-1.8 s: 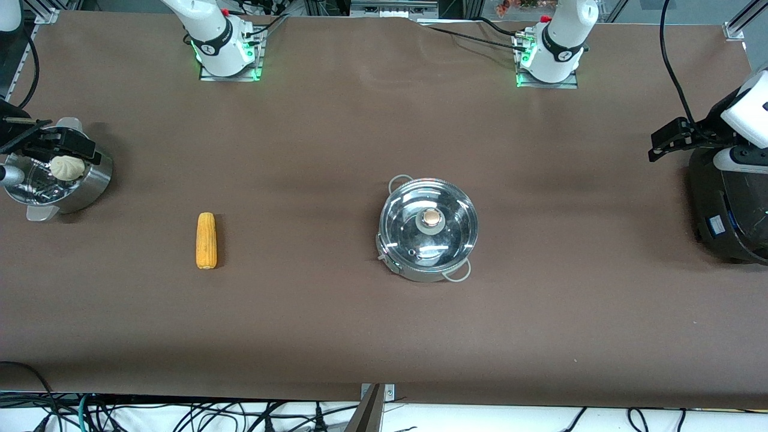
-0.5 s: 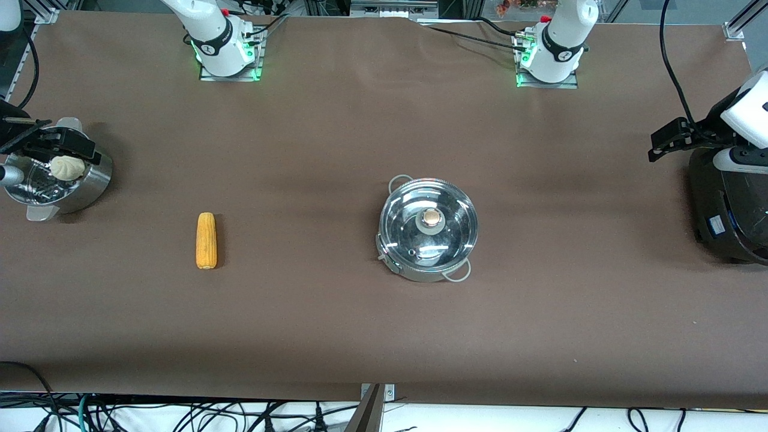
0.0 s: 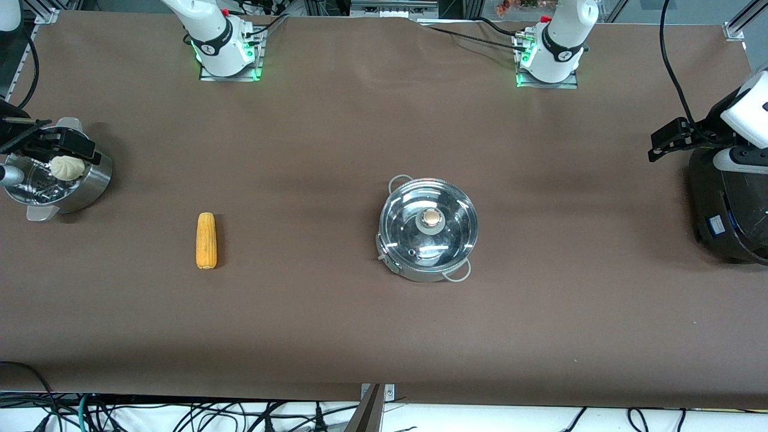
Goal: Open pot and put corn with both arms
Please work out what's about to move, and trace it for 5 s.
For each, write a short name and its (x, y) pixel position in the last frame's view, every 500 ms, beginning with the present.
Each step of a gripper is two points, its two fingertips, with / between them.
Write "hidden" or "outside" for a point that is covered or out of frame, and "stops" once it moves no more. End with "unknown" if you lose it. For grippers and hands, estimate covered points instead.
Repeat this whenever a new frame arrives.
robot's left gripper: (652, 156)/(701, 160) (652, 156)/(701, 160) (639, 156)/(688, 162) (575, 150)/(621, 163) (492, 160)/(533, 176) (438, 193)/(477, 205) (420, 213)/(455, 226) (414, 217)/(449, 230) (413, 214)/(447, 228) (418, 217)/(442, 226) (423, 214)/(441, 221)
robot's right gripper: (50, 158)/(97, 160) (50, 158)/(96, 160) (55, 165)/(100, 167) (73, 186)/(116, 188) (105, 216)/(145, 217) (144, 241)/(179, 242) (167, 244)/(200, 244) (181, 242)/(212, 242) (189, 244)/(220, 243) (190, 247)/(221, 244) (194, 248)/(220, 245)

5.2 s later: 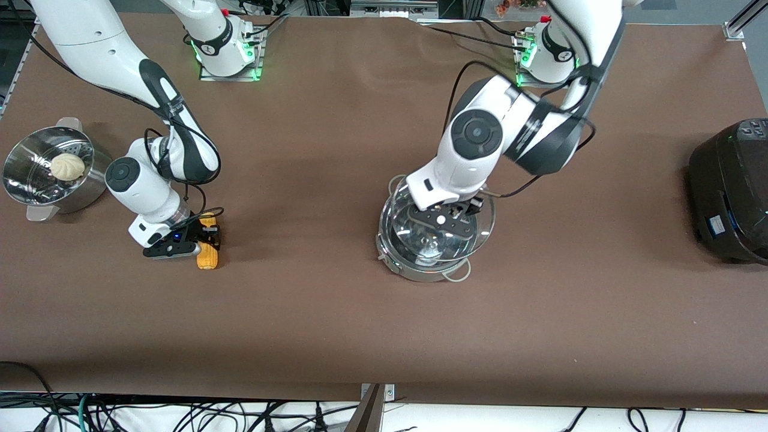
yellow corn cob: (208, 241) (206, 240) (194, 223) (211, 201) (286, 183) (356, 182) (391, 190) (411, 199) (420, 208) (421, 217) (423, 225)
glass pot lid with knob: (442, 217) (523, 209) (587, 223) (587, 241) (580, 241) stops
robot's left gripper: (434, 204)/(453, 211) (510, 192)/(532, 198) (584, 221)/(606, 225) (583, 238)/(603, 242) (578, 236)/(595, 240) (575, 235)/(593, 238) (568, 233)/(601, 240) (583, 221)/(622, 229) (621, 185)/(667, 192) (650, 162)/(702, 167) (661, 161)/(714, 163)
robot's right gripper: (200, 249)/(216, 247) (201, 249)/(213, 248) (184, 229)/(195, 228) (195, 209)/(208, 209) (282, 187)/(295, 190) (352, 192)/(365, 195) (392, 194)/(404, 197) (411, 197)/(423, 200) (417, 209)/(429, 212) (413, 222)/(425, 224) (417, 229)/(428, 230)

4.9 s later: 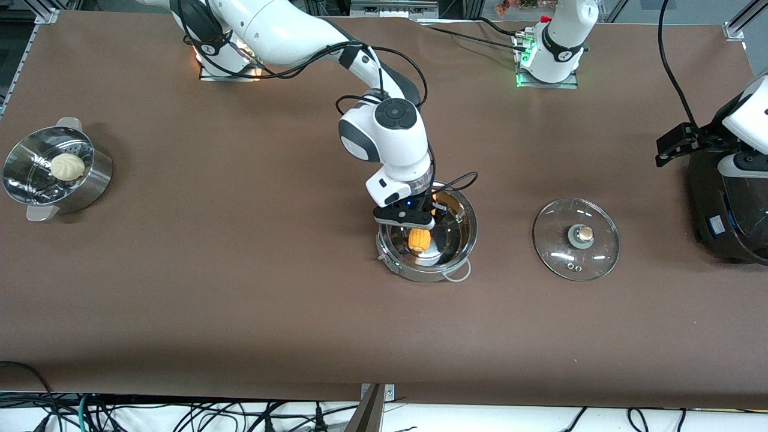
yellow corn cob: (422, 224) (424, 226) (425, 228) (427, 233) stops
robot's right gripper: (416, 228)/(428, 230) (418, 229)/(430, 231) (418, 230)/(431, 232) (413, 230)/(434, 233) (411, 229)/(436, 232) (391, 220)/(425, 224) (350, 222)/(390, 223) (302, 247)/(344, 248) (266, 256)/(309, 260) stops

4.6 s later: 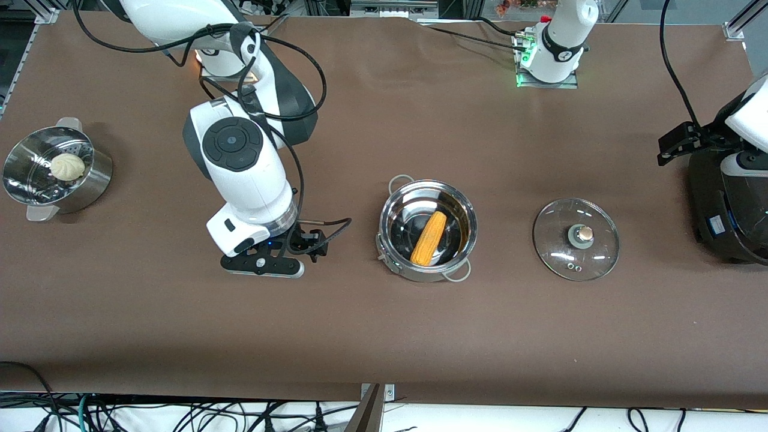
robot's right gripper: (269, 255)/(312, 258) (269, 255)/(312, 258) (269, 254)/(312, 258) (269, 254)/(312, 258) (260, 253)/(303, 256) (202, 241)/(249, 246) (111, 223)/(160, 227) (60, 199)/(109, 204) (41, 175)/(89, 180) (43, 156)/(90, 160) (59, 152)/(103, 155)

